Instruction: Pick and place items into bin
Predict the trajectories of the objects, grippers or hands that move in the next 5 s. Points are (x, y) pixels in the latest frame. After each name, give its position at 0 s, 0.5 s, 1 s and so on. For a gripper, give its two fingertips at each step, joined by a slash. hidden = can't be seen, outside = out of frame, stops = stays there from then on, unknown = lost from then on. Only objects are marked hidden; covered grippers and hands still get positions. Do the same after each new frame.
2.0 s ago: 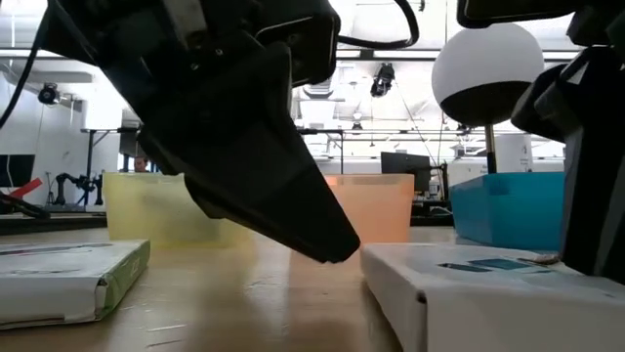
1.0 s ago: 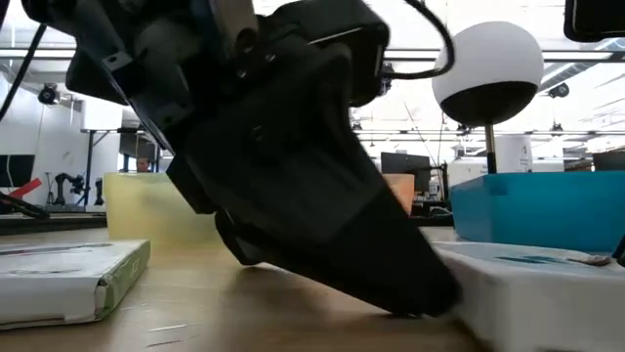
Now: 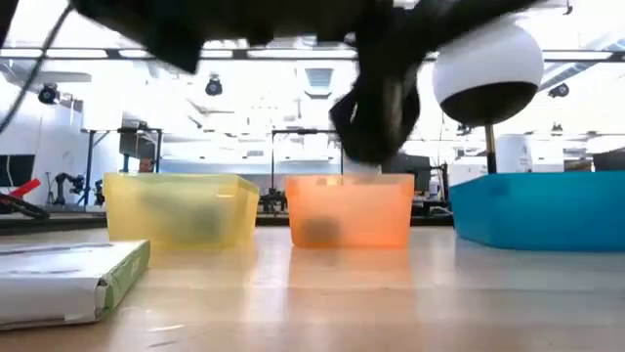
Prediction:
white cardboard box with barcode label: hidden hidden hidden (520, 300) (516, 299) (511, 298) (498, 297) (474, 296) (465, 295) (430, 276) (439, 185)
robot's left gripper: outside (586, 46)/outside (549, 127)/(570, 89) (508, 184)/(526, 156) (401, 218)/(413, 206) (401, 257)/(414, 248) (358, 305)/(368, 302) (317, 347)/(324, 347) outside outside outside
robot's right gripper: outside outside outside outside/(596, 205) outside outside (623, 242)/outside (613, 213)/outside (575, 232)/outside (455, 238)/(514, 276) (337, 140)/(388, 182)

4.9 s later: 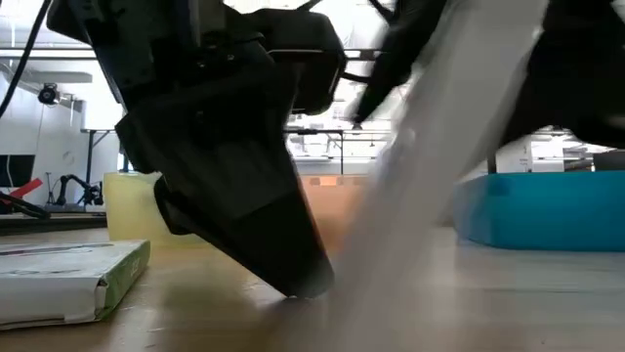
white cardboard box with barcode label: (432, 181) (471, 200) (552, 70) (549, 72) (535, 146) (527, 191) hidden hidden hidden hidden hidden
white and green Acer card reader box: (54, 280) (54, 280) (54, 280) (54, 280) (54, 280) (54, 280) (54, 280) (54, 280) (44, 280) (46, 279) (71, 279)
robot's left gripper: outside (308, 323)/(315, 321) (339, 143)/(347, 130) (347, 73)/(355, 59) (339, 36)/(346, 20) (277, 46)/(281, 34) outside outside outside outside outside
robot's right gripper: (357, 141)/(412, 187) (393, 175)/(435, 207) outside (542, 79)/(549, 80) (505, 162)/(528, 171) (567, 118)/(592, 120) (388, 89)/(402, 119) (76, 106)/(119, 135) (110, 253)/(129, 257) (142, 269)/(159, 272) (90, 255)/(110, 260)

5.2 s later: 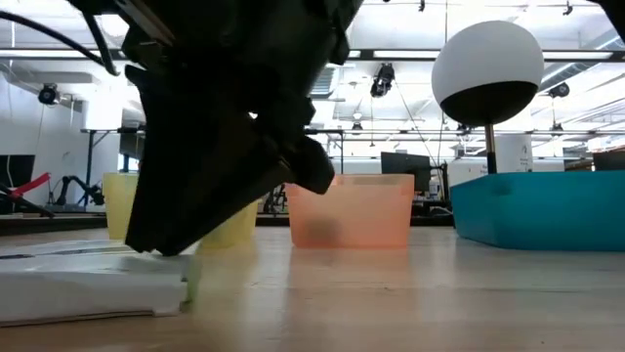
white and green Acer card reader box: (83, 280) (103, 283) (105, 283) (134, 286) (182, 290) (162, 293) (183, 253) (218, 204) (195, 216) (132, 271) (119, 282)
robot's left gripper: outside outside outside (83, 254)/(92, 238) (80, 200)/(86, 181) outside (106, 282)/(111, 270) (234, 93)/(238, 74) (271, 89)/(274, 78) (219, 98)/(221, 88) (94, 225)/(88, 224)
robot's right gripper: (150, 293)/(167, 293) (163, 243)/(180, 244) (224, 236)/(237, 236) (208, 263)/(223, 264) (254, 234)/(266, 234) (288, 287)/(288, 287) (262, 290)/(262, 290) (269, 306)/(269, 306) (272, 259)/(272, 259) (298, 228)/(298, 228) (246, 298)/(246, 298)

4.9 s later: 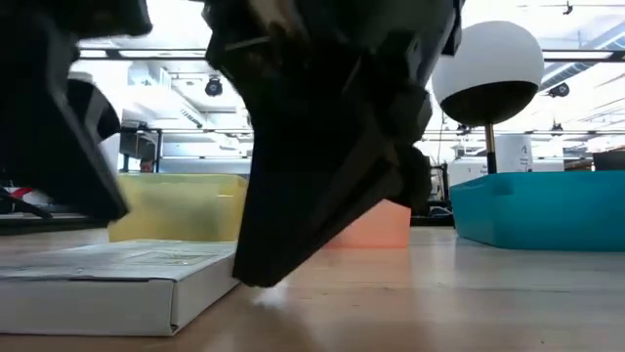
white and green Acer card reader box: (119, 282) (119, 282) (115, 284) (103, 264) (133, 264) (163, 265) (180, 267) (178, 271) (166, 278) (149, 281) (137, 256)
robot's left gripper: (121, 209)/(116, 206) (63, 229)/(56, 227) (65, 246)/(58, 244) (58, 264)/(50, 264) (39, 294)/(31, 295) (49, 288)/(42, 289) (43, 288)/(36, 288) (50, 279)/(44, 278) outside (35, 294)/(41, 281) (79, 205)/(80, 192)
robot's right gripper: (246, 290)/(246, 290) (251, 306)/(251, 306) (249, 307)/(249, 307) (242, 253)/(242, 253) (247, 222)/(247, 222) (247, 226)/(253, 226) (259, 276)/(265, 275) (293, 321)/(298, 320) (247, 315)/(253, 315) (237, 317)/(244, 318) (248, 334)/(255, 335)

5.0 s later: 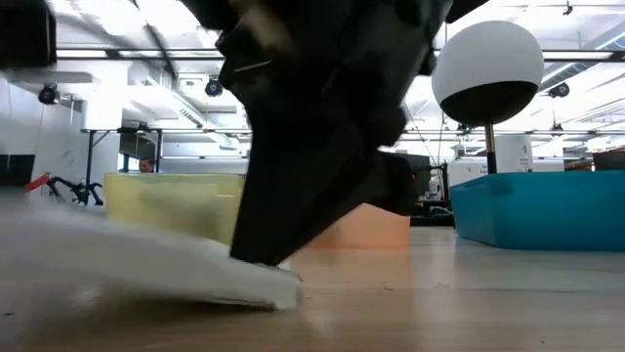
white and green Acer card reader box: (137, 256) (153, 177) (157, 181) (151, 176) (151, 176) (150, 176) (141, 174) (161, 159) (282, 84) (449, 59) (530, 49)
robot's left gripper: (79, 205)/(80, 192) (188, 108)/(192, 93) (185, 105)/(188, 89) (183, 110)/(185, 93) (180, 114)/(182, 97) (179, 115)/(181, 99) (179, 114)/(182, 97) (183, 103)/(185, 85) outside (144, 66)/(147, 50) (119, 46)/(121, 30)
robot's right gripper: (248, 334)/(255, 335) (208, 303)/(216, 305) (254, 284)/(261, 285) (323, 177)/(325, 180) (295, 98)/(259, 91) (251, 102)/(205, 86) (233, 133)/(181, 115) (227, 152)/(203, 144) (329, 112)/(321, 113) (476, 36)/(480, 40) (540, 13)/(548, 16)

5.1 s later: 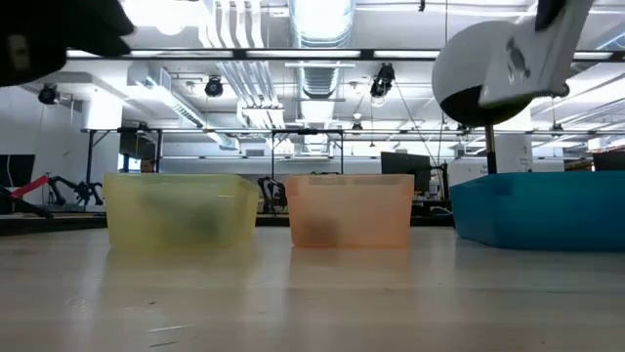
white and green Acer card reader box: (537, 47) (519, 157) (533, 175) (547, 186) hidden hidden hidden hidden hidden hidden hidden
robot's left gripper: (130, 44)/(133, 28) (147, 43)/(150, 29) (154, 67)/(157, 55) (161, 72)/(165, 61) (168, 49)/(171, 36) outside outside (203, 14)/(202, 5) (193, 1)/outside outside (172, 32)/(167, 23)
robot's right gripper: (544, 30)/(551, 32) (524, 138)/(532, 141) (521, 168)/(529, 170) (534, 168)/(555, 173) (579, 117)/(608, 117) outside/(406, 1) (431, 48)/(438, 63) (485, 86)/(492, 98) (506, 31)/(505, 47) (516, 35)/(511, 51) (518, 38)/(514, 53)

